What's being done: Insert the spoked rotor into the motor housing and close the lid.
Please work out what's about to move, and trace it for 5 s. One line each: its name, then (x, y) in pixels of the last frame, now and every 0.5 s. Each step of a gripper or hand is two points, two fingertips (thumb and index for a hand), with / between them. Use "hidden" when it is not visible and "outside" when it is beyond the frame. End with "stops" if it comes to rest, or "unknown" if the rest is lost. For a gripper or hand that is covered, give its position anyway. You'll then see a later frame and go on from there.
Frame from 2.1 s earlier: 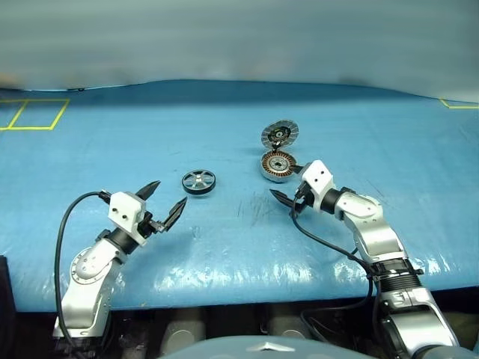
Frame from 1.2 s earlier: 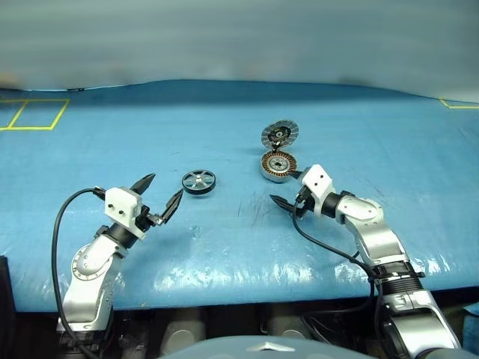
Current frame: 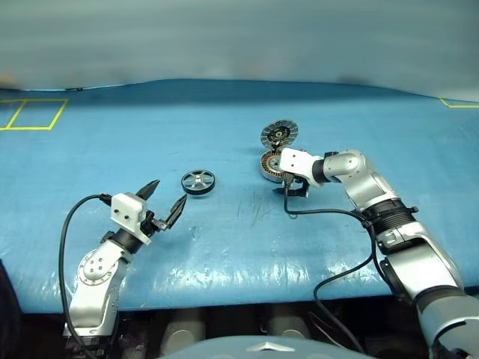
motor housing with copper coils: (278, 166) (269, 175) (257, 186) (237, 204) (223, 213) stops
round metal motor lid: (280, 134) (271, 143) (260, 154) (242, 171) (226, 179) (220, 182) stops
small dark ring washer: (293, 215) hidden hidden hidden hidden hidden (288, 214) (288, 215) (270, 216) (237, 214) (223, 215)
left gripper: (159, 179)/(187, 194) (158, 181)/(185, 195) (155, 183)/(183, 196) (153, 183)/(181, 197) (156, 185)/(183, 199) (165, 192)/(190, 209) (173, 200)/(196, 220) (175, 200)/(197, 220) (176, 202)/(198, 221) (175, 204)/(197, 223) (174, 205)/(196, 224)
right gripper: (278, 163)/(272, 190) (269, 171)/(263, 199) (259, 179)/(253, 208) (242, 194)/(234, 224) (230, 200)/(220, 232) (249, 200)/(237, 228) (282, 202)/(267, 223) (288, 207)/(277, 223) (270, 211)/(265, 219) (237, 209)/(233, 219) (223, 210)/(220, 219)

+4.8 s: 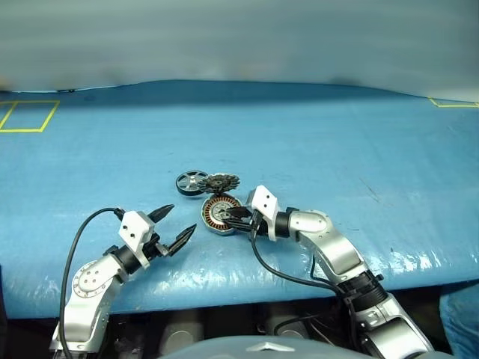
left gripper: (174, 205)/(196, 224) (173, 206)/(195, 224) (171, 206)/(195, 224) (171, 206)/(195, 224) (171, 207)/(195, 225) (171, 208)/(195, 225) (170, 208)/(194, 225) (170, 208)/(193, 225) (164, 201)/(188, 217) (159, 179)/(181, 194) (162, 165)/(181, 179)
right gripper: (225, 210)/(222, 220) (219, 209)/(216, 218) (220, 206)/(216, 216) (221, 205)/(217, 216) (222, 203)/(217, 215) (220, 205)/(217, 212) (218, 208)/(217, 211) (221, 206)/(219, 209) (220, 206)/(219, 210) (224, 208)/(223, 211) (232, 207)/(231, 210)

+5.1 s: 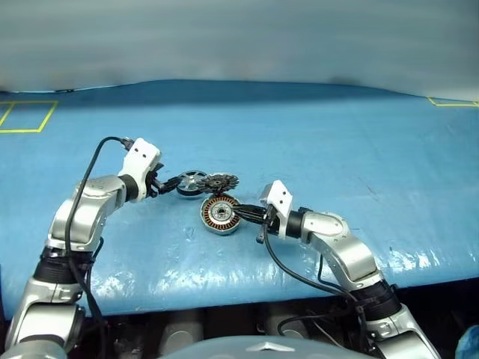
spoked rotor: (192, 183) (190, 183) (193, 185) (192, 181) (192, 181) (193, 182) (194, 183) (194, 183) (188, 183) (177, 183) (173, 183)
left gripper: (164, 165)/(183, 178) (177, 171)/(189, 180) (185, 177)/(195, 187) (183, 175)/(192, 182) (187, 177)/(194, 185) (189, 182)/(196, 189) (191, 187)/(196, 193) (192, 193)/(197, 197) (189, 192)/(193, 197) (182, 189)/(186, 194) (179, 188)/(183, 193)
right gripper: (233, 206)/(232, 209) (242, 203)/(241, 206) (242, 203)/(242, 206) (242, 204)/(241, 207) (242, 204)/(242, 207) (242, 205)/(242, 208) (242, 207)/(242, 210) (242, 208)/(242, 211) (242, 208)/(241, 211) stops

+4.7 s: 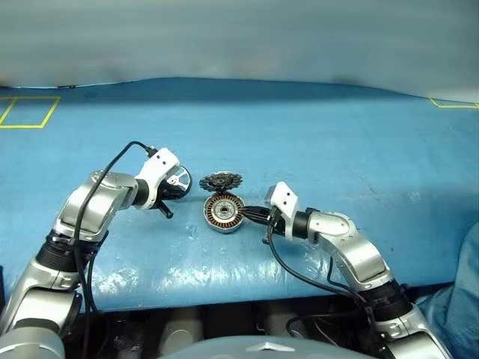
spoked rotor: (175, 182) (172, 184) (170, 186) (168, 187) (169, 188) (170, 188) (170, 185) (170, 183) (175, 190) (191, 205) (205, 211)
left gripper: (181, 188)/(185, 193) (177, 187)/(181, 193) (173, 187)/(177, 192) (169, 188)/(173, 192) (165, 193)/(168, 196) (165, 195)/(167, 198) (165, 193)/(167, 196) (165, 191)/(167, 194) (168, 197)/(171, 200) (181, 209)/(184, 214) (194, 213)/(196, 217)
right gripper: (239, 208)/(238, 211) (238, 209)/(237, 212) (237, 210)/(237, 213) (238, 210)/(237, 214) (239, 211)/(238, 214) (240, 211)/(240, 214) (241, 211)/(240, 214) (241, 210)/(240, 213) (245, 210)/(245, 213) (249, 212)/(248, 215) (250, 214)/(249, 217)

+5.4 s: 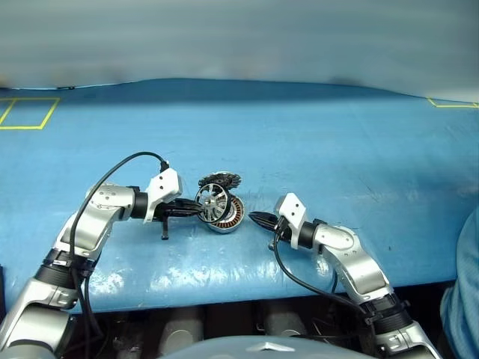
round metal motor lid: (220, 181) (220, 181) (220, 181) (220, 181) (220, 181) (220, 181) (216, 181) (213, 182) (212, 184) (214, 196) (215, 208)
spoked rotor: (213, 203) (216, 203) (219, 205) (224, 209) (223, 209) (223, 209) (220, 210) (218, 210) (216, 209) hidden hidden
left gripper: (203, 206)/(205, 209) (206, 206)/(208, 210) (208, 206)/(210, 210) (207, 202)/(208, 214) (206, 202)/(207, 215) (192, 218)/(195, 230) (189, 219)/(192, 230) (184, 222)/(189, 232) stops
right gripper: (249, 213)/(249, 216) (250, 214)/(249, 217) (251, 215)/(250, 218) (251, 215)/(251, 218) (251, 214)/(250, 217) (222, 206)/(222, 209) (229, 196)/(228, 199) (249, 179)/(247, 182) (243, 158)/(241, 161) (229, 180)/(228, 182) (215, 201)/(215, 204)

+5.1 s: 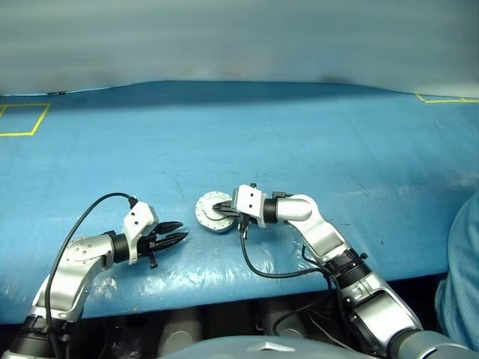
round metal motor lid: (216, 210) (216, 210) (216, 209) (215, 209) (216, 209) (215, 210) (215, 210) (214, 199) (212, 173) stops
right gripper: (213, 206)/(213, 209) (214, 200)/(209, 213) (217, 191)/(207, 219) (217, 193)/(206, 221) (216, 192)/(204, 218) (215, 178)/(200, 203) (213, 165)/(198, 193) (212, 168)/(197, 196) (213, 170)/(198, 198) (217, 151)/(202, 175) (220, 138)/(204, 157)
human hand: outside outside outside (280, 213)/(256, 216) (416, 229)/(403, 243) (385, 205)/(378, 218) (244, 183)/(226, 181) (223, 209)/(202, 203) (210, 152)/(222, 166) outside outside

